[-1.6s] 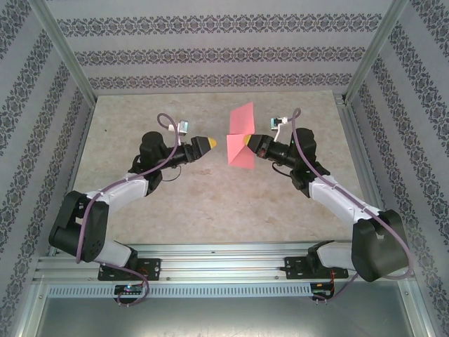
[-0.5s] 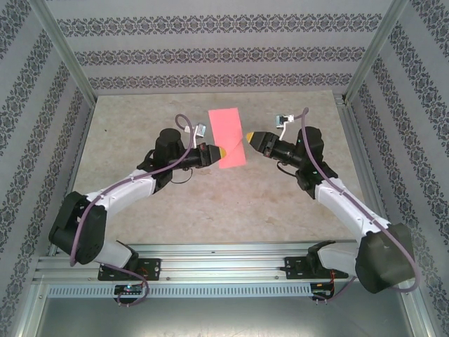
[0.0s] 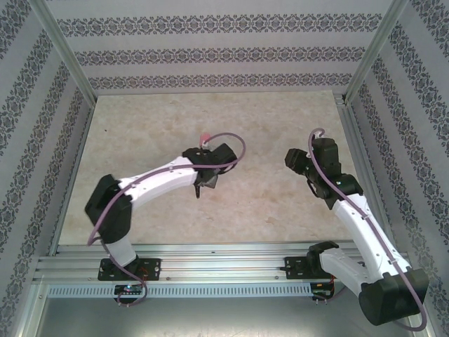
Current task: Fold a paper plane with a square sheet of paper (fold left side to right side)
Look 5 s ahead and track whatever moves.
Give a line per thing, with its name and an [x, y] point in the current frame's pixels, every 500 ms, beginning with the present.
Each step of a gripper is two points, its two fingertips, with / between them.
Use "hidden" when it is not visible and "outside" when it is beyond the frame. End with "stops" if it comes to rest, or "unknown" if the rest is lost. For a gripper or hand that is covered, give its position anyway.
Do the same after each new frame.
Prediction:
pink paper sheet: [207, 153] [209, 162] [211, 171] [212, 177] [211, 177] [210, 176] [211, 176] [213, 176] [214, 175] stops
robot's left gripper: [199, 175]/[199, 175] [214, 182]/[223, 187] [190, 166]/[205, 163] [184, 174]/[198, 169] [181, 176]/[196, 170] [183, 177]/[197, 171] [189, 184]/[201, 177] [193, 182]/[203, 176] [200, 181]/[208, 176] [205, 180]/[213, 176] [205, 175]/[212, 172]
robot's right gripper: [289, 154]/[301, 158] [289, 168]/[300, 173] [241, 175]/[250, 179] [225, 171]/[235, 176] [217, 160]/[226, 164] [215, 163]/[222, 165] [215, 169]/[221, 171] stops

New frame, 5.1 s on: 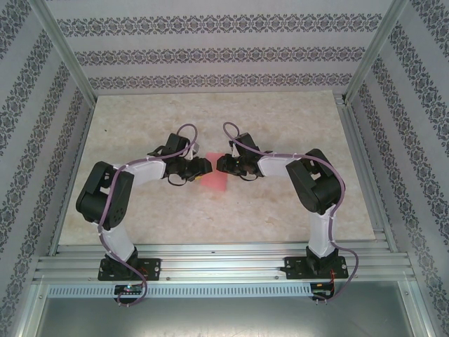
pink paper sheet: [215, 172] [219, 175] [223, 178] [226, 180] [228, 180] [229, 180] [230, 179] stops
robot's left gripper: [205, 175]/[212, 171] [207, 173]/[210, 172] [215, 182]/[216, 182] [217, 186]/[217, 186] [217, 186]/[217, 186] [201, 176]/[210, 169] [227, 168]/[234, 165] [230, 172]/[236, 170] stops
robot's right gripper: [218, 167]/[224, 169] [218, 167]/[224, 169] [224, 176]/[235, 174] [213, 205]/[224, 194] [213, 198]/[216, 194] [218, 192]/[218, 192] [221, 195]/[221, 195] [227, 191]/[227, 191] [234, 187]/[234, 187] stops

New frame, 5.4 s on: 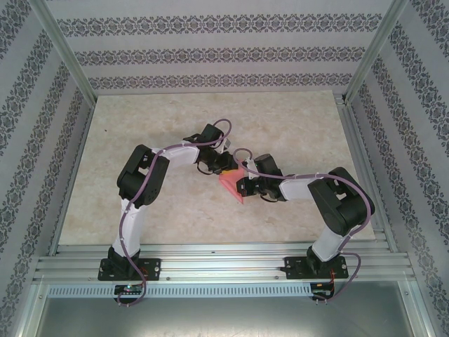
robot's left gripper: [231, 172]/[237, 170] [231, 172]/[237, 170] [231, 172]/[237, 170] [231, 172]/[239, 169] [220, 159]/[227, 156] [231, 175]/[235, 173] [230, 181]/[234, 179] [228, 184]/[232, 182] stops
robot's right gripper: [237, 187]/[237, 187] [238, 186]/[238, 186] [238, 186]/[238, 186] [238, 186]/[238, 186] [236, 186]/[236, 186] [235, 186]/[235, 186] [234, 186]/[234, 186] [234, 186]/[235, 186] [235, 183]/[240, 183] [230, 198]/[233, 199] [232, 202]/[236, 203]

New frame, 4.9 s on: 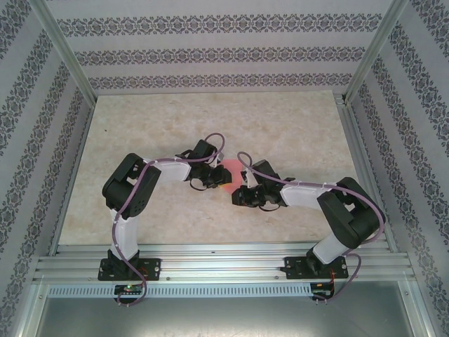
robot's left gripper: [227, 185]/[231, 183] [227, 184]/[231, 183] [227, 185]/[231, 183] [227, 185]/[231, 183] [228, 185]/[232, 184] [228, 185]/[233, 183] [228, 185]/[232, 184] [227, 184]/[233, 182] [230, 190]/[232, 190] [235, 195]/[236, 195] [234, 197]/[235, 196]
robot's right gripper: [232, 202]/[236, 202] [233, 202]/[237, 203] [231, 191]/[231, 191] [235, 198]/[235, 198] [237, 203]/[237, 203] [240, 207]/[240, 207] [237, 196]/[237, 196] [238, 202]/[238, 202] stops

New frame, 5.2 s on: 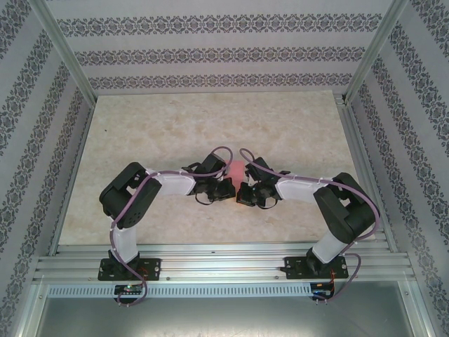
robot's left gripper: [233, 196]/[234, 196] [225, 185]/[227, 184] [219, 182]/[220, 181] [193, 168]/[198, 166] [194, 175]/[203, 169] [208, 180]/[217, 175] [215, 179]/[223, 174] [221, 176]/[222, 174] [221, 177]/[222, 176] [220, 176]/[223, 175] [212, 173]/[222, 168]
robot's right gripper: [238, 203]/[238, 203] [237, 202]/[237, 202] [236, 201]/[236, 201] [237, 202]/[237, 202] [235, 179]/[237, 180] [237, 185]/[239, 185] [237, 184]/[239, 185] [239, 177]/[245, 177] [227, 192]/[235, 189] [229, 193]/[235, 190] [232, 190]/[235, 189]

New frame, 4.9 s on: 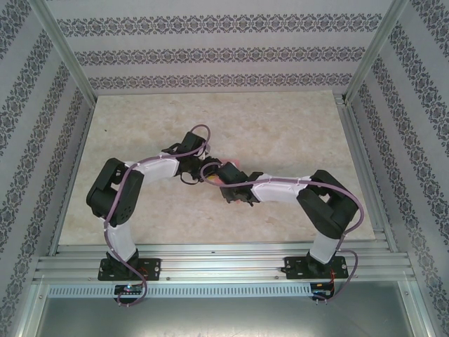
robot's left gripper: [215, 177]/[223, 172] [209, 172]/[219, 167] [221, 182]/[229, 178] [228, 182]/[235, 178] stops
robot's right gripper: [229, 191]/[233, 189] [236, 191]/[238, 190] [237, 190]/[239, 190] [235, 190]/[238, 190] [237, 194]/[242, 193] [241, 195]/[243, 195] [242, 198]/[245, 198] [244, 199]/[244, 199] [242, 182]/[247, 183] [237, 174]/[240, 175] [238, 173]/[238, 173]

